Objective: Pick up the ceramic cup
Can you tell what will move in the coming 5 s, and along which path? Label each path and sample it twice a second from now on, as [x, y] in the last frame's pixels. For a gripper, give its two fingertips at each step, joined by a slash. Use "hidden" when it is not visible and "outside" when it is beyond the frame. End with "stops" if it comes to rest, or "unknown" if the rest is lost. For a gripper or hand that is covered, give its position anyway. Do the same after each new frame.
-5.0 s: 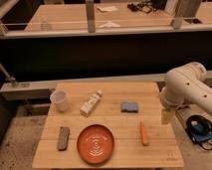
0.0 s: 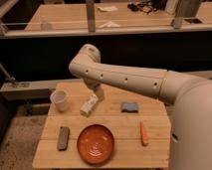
robot's right gripper: [100, 100]/[88, 82] [92, 101]/[79, 84] [85, 102]/[71, 86] [80, 103]/[65, 88] [77, 105]/[63, 91] [76, 107]/[61, 93] [74, 108]/[59, 95] [73, 109]/[58, 97] [72, 109]/[58, 98] [71, 109]/[58, 100] [70, 109]/[59, 101]

